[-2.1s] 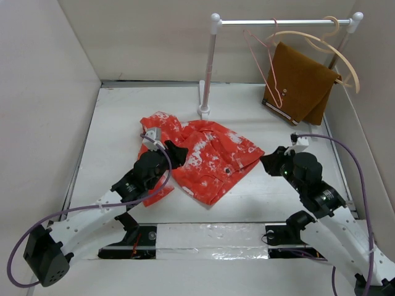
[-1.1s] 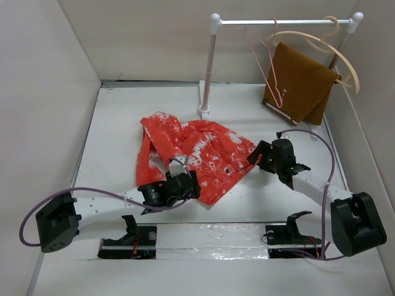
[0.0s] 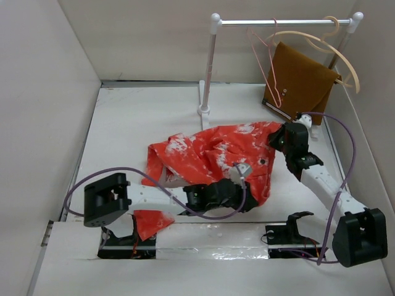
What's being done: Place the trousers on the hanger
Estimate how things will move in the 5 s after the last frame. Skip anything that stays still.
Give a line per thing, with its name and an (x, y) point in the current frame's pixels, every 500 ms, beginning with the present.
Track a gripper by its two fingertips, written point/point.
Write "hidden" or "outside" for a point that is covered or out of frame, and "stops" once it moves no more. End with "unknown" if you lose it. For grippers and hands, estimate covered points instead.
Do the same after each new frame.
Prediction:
red and white tie-dye trousers: (212, 166) (224, 169) (225, 170) (225, 170) (227, 170) (228, 172) (228, 172) (217, 162) (205, 157) (209, 162) (209, 162)
robot's left gripper: (255, 203)/(258, 205) (231, 181)/(245, 187) (146, 143)/(154, 136) (133, 141)/(140, 134) (148, 149)/(155, 143) (168, 161)/(176, 156) (175, 162)/(176, 161) (160, 95)/(162, 94) (144, 87)/(149, 85) (150, 111)/(159, 108) (204, 151)/(214, 152)
robot's right gripper: (271, 135)/(271, 135) (280, 131)/(281, 131) (198, 160)/(205, 155) (161, 157)/(169, 150) (197, 158)/(197, 158) (232, 196)/(232, 196) (227, 196)/(227, 196) (220, 195)/(220, 195) (217, 191)/(217, 191) (220, 170)/(226, 168) (263, 150)/(274, 155)

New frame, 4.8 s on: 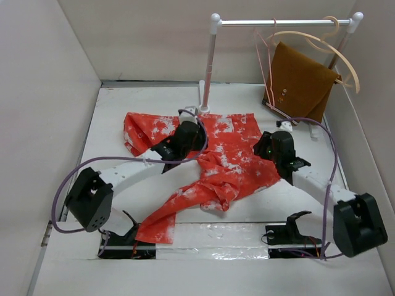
red and white tie-dye trousers: (209, 162) (209, 162) (209, 162) (211, 162) (228, 163) (237, 163) stops
robot's left gripper: (198, 138)/(207, 138) (213, 155)/(223, 157) (192, 142)/(203, 141) (177, 142)/(187, 141) (168, 146)/(177, 143) (131, 155)/(136, 147) (131, 156)/(135, 148) (129, 143)/(130, 141) (127, 136)/(129, 132) (126, 148)/(130, 143) (128, 143)/(130, 141)
robot's right gripper: (255, 146)/(262, 148) (264, 141)/(273, 145) (261, 146)/(268, 149) (270, 153)/(270, 153) (299, 159)/(301, 161) (289, 149)/(289, 149) (259, 156)/(263, 156) (254, 157)/(258, 156) (253, 156)/(257, 156) (252, 157)/(256, 156) (247, 159)/(250, 158)

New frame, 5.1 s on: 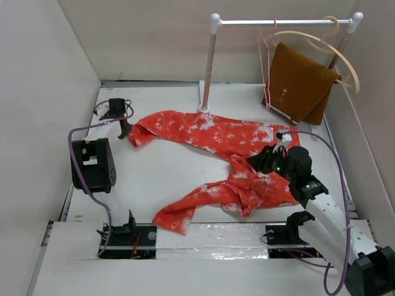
red and white tie-dye trousers: (236, 162) (232, 161) (230, 161) (230, 161) (230, 161) (227, 158) (223, 155) (218, 159) (217, 160) (215, 159) (214, 158)
robot's left gripper: (124, 135)/(125, 133) (86, 111)/(87, 109) (94, 135)/(97, 130) (103, 108)/(107, 103) (127, 120)/(130, 117) (127, 135)/(131, 131) (127, 148)/(131, 144) (128, 168)/(133, 161) (133, 182)/(137, 175) (132, 176)/(136, 169) (120, 158)/(124, 151)
robot's right gripper: (246, 159)/(250, 158) (244, 159)/(247, 158) (242, 161)/(243, 161) (193, 187)/(198, 178) (179, 211)/(181, 207) (156, 157)/(156, 157) (160, 161)/(160, 161) (157, 195)/(163, 186) (177, 167)/(182, 159) (195, 157)/(202, 150) (202, 152)/(208, 146)

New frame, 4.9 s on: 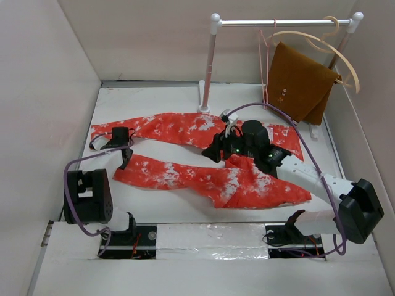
robot's left gripper: (122, 163)/(126, 157) (106, 126)/(111, 118) (102, 132)/(109, 123) (105, 126)/(107, 124) (105, 108)/(107, 105) (112, 115)/(118, 110) (121, 149)/(122, 147) (117, 178)/(123, 164) (123, 185)/(126, 175) (123, 175)/(124, 173) (91, 140)/(93, 138)
robot's right gripper: (201, 153)/(208, 146) (204, 151)/(204, 151) (200, 157)/(202, 156) (199, 157)/(201, 156) (200, 158)/(202, 156) (201, 156)/(202, 155) (203, 150)/(203, 150) (204, 149)/(204, 148) (205, 149)/(205, 148) (213, 144)/(213, 144) (253, 138)/(253, 138)

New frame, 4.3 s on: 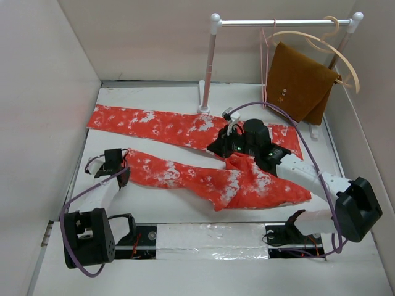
red and white tie-dye trousers: (212, 157) (212, 157) (212, 158) (211, 158) (206, 157) (204, 157) (204, 157) (204, 157) (218, 159) (227, 160) (225, 157)
robot's left gripper: (124, 178)/(125, 176) (104, 144)/(105, 142) (101, 140)/(103, 139) (124, 143)/(126, 143) (127, 147)/(130, 146) (127, 147)/(129, 147) (129, 149)/(131, 149) (125, 150)/(127, 149) (124, 149)/(126, 149) (121, 147)/(124, 147) (102, 141)/(104, 139)
robot's right gripper: (207, 147)/(207, 147) (236, 137)/(236, 137) (283, 144)/(292, 150) (296, 155)/(305, 165) (288, 149)/(288, 149) (288, 138)/(299, 147) (297, 166)/(305, 176) (294, 178)/(298, 184) (309, 173)/(309, 173) (332, 172)/(332, 172) (329, 162)/(329, 162)

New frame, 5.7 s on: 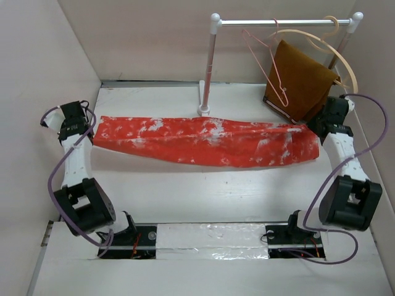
red and white tie-dye trousers: (213, 142) (214, 138) (215, 135) (215, 133) (215, 133) (215, 133) (215, 133) (216, 138) (215, 151) (209, 153) (206, 154)
robot's left gripper: (82, 139)/(83, 137) (91, 123)/(93, 121) (103, 113)/(104, 111) (104, 117)/(111, 111) (102, 124)/(115, 112) (112, 147)/(122, 135) (116, 143)/(124, 131) (117, 138)/(118, 137) (104, 156)/(106, 153) (137, 124)/(139, 123) (184, 157)/(186, 156)
robot's right gripper: (313, 124)/(313, 124) (307, 119)/(307, 119) (304, 120)/(304, 120) (301, 116)/(304, 119) (300, 119)/(311, 132) (303, 141)/(303, 141) (296, 149)/(300, 158) (299, 152)/(299, 152) (303, 166)/(306, 171) (303, 167)/(310, 182) (307, 166)/(307, 166)

